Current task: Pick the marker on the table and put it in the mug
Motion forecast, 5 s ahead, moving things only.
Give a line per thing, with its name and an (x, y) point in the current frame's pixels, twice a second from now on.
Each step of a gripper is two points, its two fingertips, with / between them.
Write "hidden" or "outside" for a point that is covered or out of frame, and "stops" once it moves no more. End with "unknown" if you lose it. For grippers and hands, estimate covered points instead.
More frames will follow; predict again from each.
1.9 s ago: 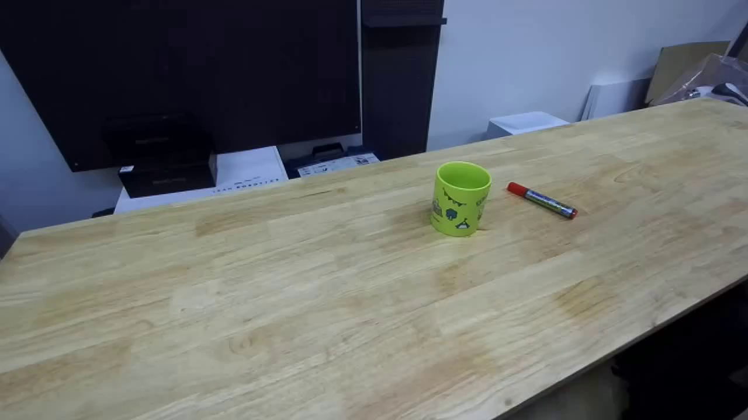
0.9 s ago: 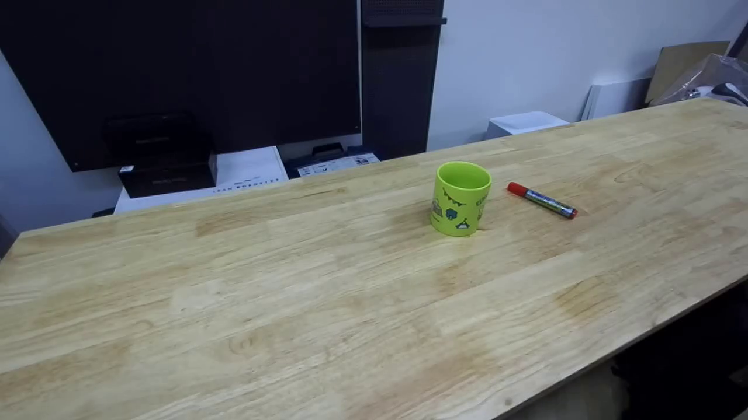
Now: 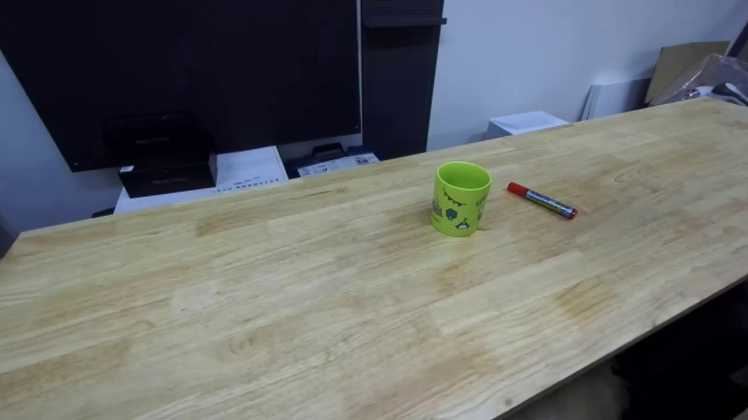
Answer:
gripper: outside (695, 40)/(672, 60) (683, 46)/(660, 67) (615, 111)/(588, 126) (592, 159)/(569, 173) (574, 173)/(555, 189) (562, 177)/(543, 194) (541, 185)/(521, 202) (541, 187)/(525, 200) (537, 194)/(532, 198) (542, 190)/(541, 190)

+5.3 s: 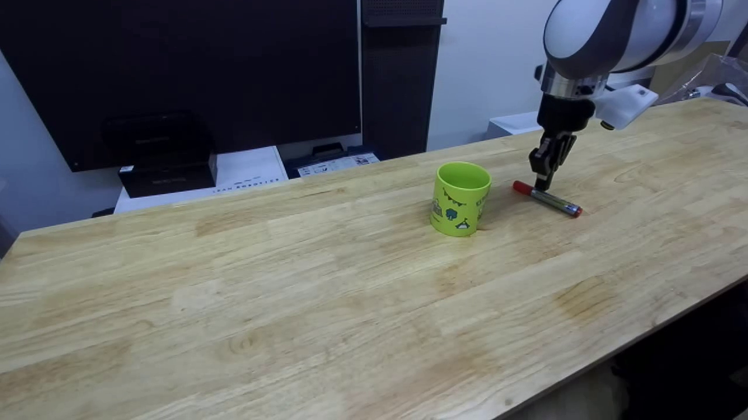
marker with red cap: (547, 198) (547, 199) (546, 199) (546, 199) (548, 199) (552, 195) (575, 143) (559, 123) (531, 141) (502, 166) (470, 190)
gripper: (542, 188)/(542, 189) (546, 182)/(537, 190) (554, 177)/(534, 193) (555, 189)/(538, 203) (550, 199)/(544, 205) (555, 198)/(551, 202) (580, 147)/(575, 151) (564, 119)/(559, 123) (530, 144)/(526, 149) (510, 164)/(506, 168) (496, 170)/(489, 178)

